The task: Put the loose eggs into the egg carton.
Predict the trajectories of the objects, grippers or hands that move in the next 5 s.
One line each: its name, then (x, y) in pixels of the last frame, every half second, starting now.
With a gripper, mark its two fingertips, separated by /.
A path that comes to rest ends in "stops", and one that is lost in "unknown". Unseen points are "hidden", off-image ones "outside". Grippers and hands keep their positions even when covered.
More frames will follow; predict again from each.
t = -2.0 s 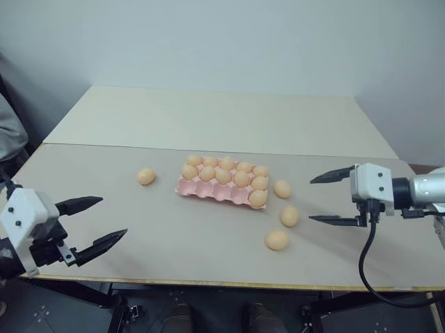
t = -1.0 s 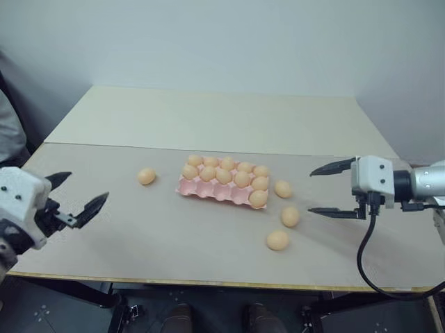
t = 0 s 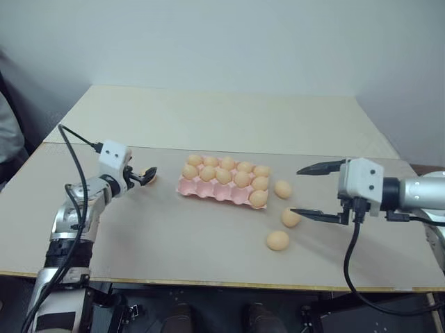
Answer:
light brown egg: (146, 176) (147, 176) (157, 175) (203, 177) (238, 185) (238, 191) (238, 195) stops
left gripper: (131, 159)/(156, 167) (138, 164)/(157, 173) (152, 166)/(168, 177) (202, 168)/(215, 182) (235, 174)/(246, 192) (219, 167)/(228, 188) (184, 159)/(193, 185) (148, 176)/(158, 209) (161, 193)/(166, 229) (168, 197)/(172, 234) (165, 196)/(171, 237)
right gripper: (296, 173)/(290, 210) (301, 174)/(293, 211) (306, 175)/(297, 212) (318, 180)/(305, 216) (326, 181)/(310, 217) (327, 180)/(311, 215) (330, 182)/(314, 216) (332, 191)/(321, 226) (309, 211)/(305, 248) (276, 223)/(277, 257) (271, 228)/(271, 253)

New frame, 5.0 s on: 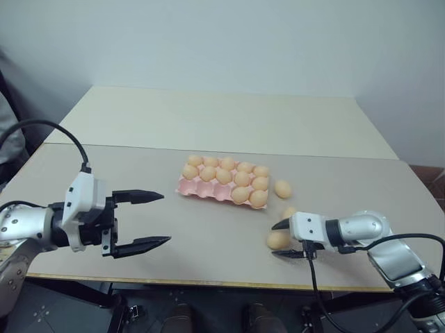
light brown egg: (278, 240) (268, 231) (218, 188) (217, 190) (220, 191) (220, 191) (220, 191) (220, 191) (220, 191) (220, 191) hidden
light brown egg: (291, 216) hidden (286, 216) (286, 216) (289, 216) (289, 216) (289, 216) (290, 216) (291, 216) (291, 216) (246, 199)
left gripper: (165, 196)/(171, 237) (161, 200)/(168, 239) (151, 197)/(163, 234) (149, 198)/(163, 234) (153, 194)/(166, 231) (155, 193)/(166, 229) (155, 191)/(166, 228) (158, 192)/(168, 230) (159, 195)/(168, 233) (157, 196)/(167, 234) (149, 199)/(162, 235)
right gripper: (271, 228)/(271, 253) (261, 221)/(262, 241) (214, 178)/(211, 197) (211, 174)/(208, 203) (271, 188)/(266, 220) (323, 195)/(316, 229) (317, 193)/(311, 227) (299, 196)/(292, 225) (286, 202)/(281, 227) (286, 207)/(283, 227) (242, 188)/(238, 209)

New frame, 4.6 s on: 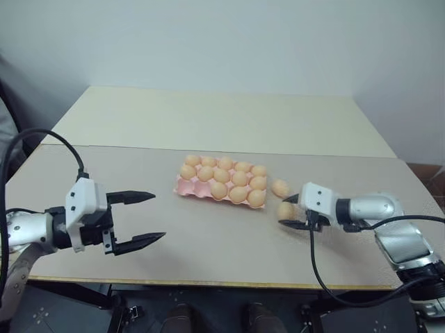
light brown egg: (286, 212) (236, 195) (196, 184) (200, 188) stops
light brown egg: (282, 189) hidden hidden hidden (280, 188) (280, 188) (280, 188) (279, 188) (280, 186) (269, 180) (201, 175)
left gripper: (156, 196)/(166, 233) (148, 200)/(160, 235) (141, 203)/(156, 236) (142, 199)/(157, 232) (150, 194)/(162, 228) (150, 189)/(162, 223) (151, 187)/(162, 221) (151, 187)/(163, 222) (148, 189)/(161, 223) stops
right gripper: (282, 200)/(278, 221) (231, 184)/(228, 206) (192, 170)/(189, 194) (218, 169)/(213, 200) (305, 188)/(299, 221) (329, 183)/(319, 215) (318, 167)/(304, 198) (281, 171)/(270, 195) (281, 177)/(272, 195) (271, 172)/(262, 187) (202, 166)/(193, 183)

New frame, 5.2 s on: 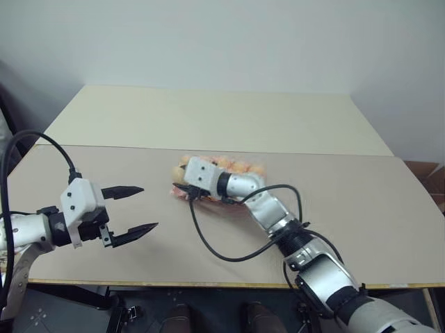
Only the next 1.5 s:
light brown egg: (181, 175) (181, 181) stops
left gripper: (144, 189)/(159, 223) (144, 189)/(159, 223) (143, 191)/(157, 224) (138, 198)/(152, 232)
right gripper: (180, 166)/(172, 184) (188, 162)/(179, 187) (220, 161)/(211, 192) (296, 186)/(293, 219)

